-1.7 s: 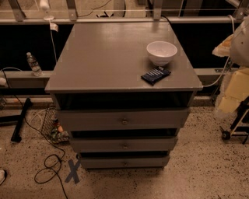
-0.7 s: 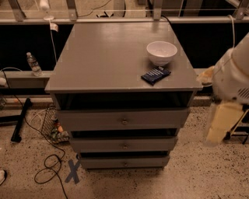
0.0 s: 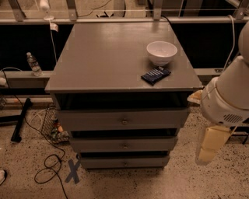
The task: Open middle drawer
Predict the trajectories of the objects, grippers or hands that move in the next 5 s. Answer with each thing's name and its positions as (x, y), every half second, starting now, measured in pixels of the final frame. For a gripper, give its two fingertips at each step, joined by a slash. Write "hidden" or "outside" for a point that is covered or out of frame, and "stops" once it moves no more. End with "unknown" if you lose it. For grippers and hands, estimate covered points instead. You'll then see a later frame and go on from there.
robot gripper: (188, 99)/(202, 162) (182, 111)/(194, 170) (175, 125)/(183, 178) (170, 135)/(175, 184) (168, 141)/(171, 188) (165, 147)/(167, 192) (163, 148)/(164, 192) (160, 144)/(160, 186) (156, 140)/(154, 180) (153, 137)/(152, 175) (153, 136)/(151, 175)

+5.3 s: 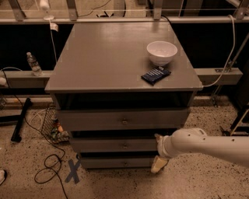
gray drawer with metal knob: (124, 141) (124, 141) (124, 141) (124, 141) (124, 141) (124, 142) (124, 143) (124, 148) (124, 150) (124, 151) (124, 153)
robot gripper: (155, 134)/(153, 172) (155, 131)/(153, 167) (154, 129)/(152, 164) (152, 130)/(149, 160) (149, 131)/(147, 157) (147, 133)/(145, 153) (146, 136)/(145, 148) (147, 144)/(146, 156) (147, 147)/(147, 160) (149, 150)/(148, 163) (150, 154)/(149, 167)

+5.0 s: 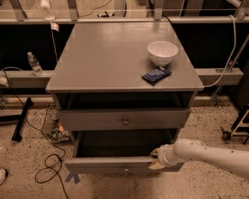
gray drawer with metal knob: (124, 153) (124, 154) (124, 155) (124, 156) (124, 157) (124, 159) (124, 161) (124, 163) stops
robot gripper: (150, 154)/(149, 167) (151, 156)/(150, 169) (151, 156)/(150, 169) (151, 158)/(150, 171) (152, 161)/(151, 175) (152, 164)/(151, 178) (153, 166)/(151, 181) (154, 170)/(152, 185) (154, 171)/(152, 186) (156, 167)/(153, 189) (162, 159)/(159, 197)

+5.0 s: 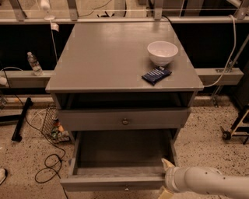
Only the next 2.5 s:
robot gripper: (162, 159)/(159, 197) (167, 155)/(160, 197) (182, 149)/(171, 193) (191, 148)/(179, 192) (197, 146)/(185, 189) (217, 141)/(205, 182)

